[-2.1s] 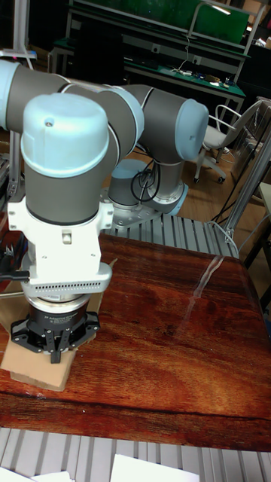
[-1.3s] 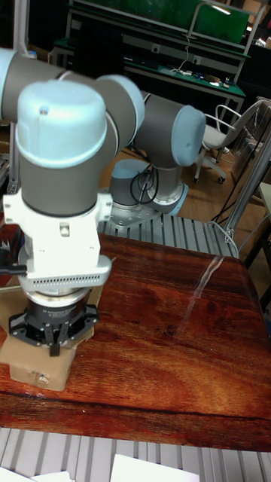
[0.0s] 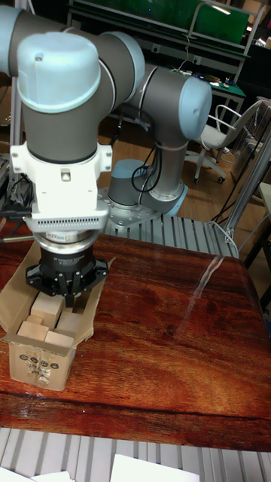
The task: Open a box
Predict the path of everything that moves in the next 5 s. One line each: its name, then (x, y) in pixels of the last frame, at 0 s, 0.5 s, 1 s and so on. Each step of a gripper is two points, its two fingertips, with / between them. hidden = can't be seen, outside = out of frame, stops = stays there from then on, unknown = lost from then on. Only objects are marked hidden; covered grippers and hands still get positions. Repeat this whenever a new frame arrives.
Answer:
black two-finger gripper: (68, 306)/(72, 306) (69, 306)/(74, 306) (71, 306)/(75, 305) (70, 302)/(74, 302) (69, 297)/(73, 297) (66, 298)/(70, 297) (61, 301)/(65, 300) (57, 303)/(61, 303) (62, 306)/(66, 305) (68, 308)/(71, 307) (73, 301)/(77, 299)

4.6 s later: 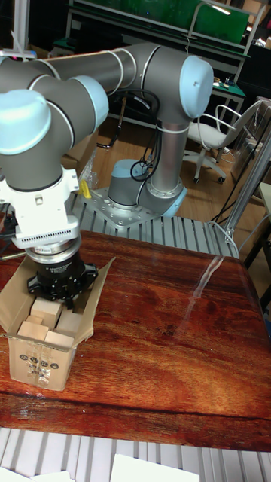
cardboard box of wooden blocks: (50, 318) (50, 318) (50, 317) (51, 315) stops
black two-finger gripper: (69, 309)/(72, 308) (74, 298)/(78, 297) (78, 290)/(81, 289) (81, 279)/(85, 277) (84, 267)/(89, 266) (85, 262)/(89, 261) (84, 261)/(88, 260) stops

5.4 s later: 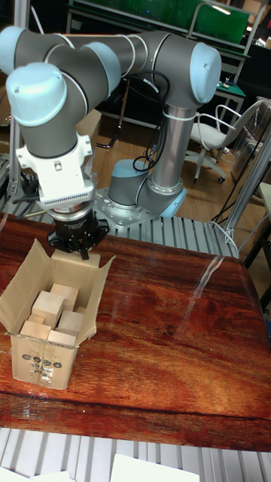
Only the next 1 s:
black two-finger gripper: (84, 259)/(88, 258) (84, 256)/(88, 255) (85, 253)/(89, 252)

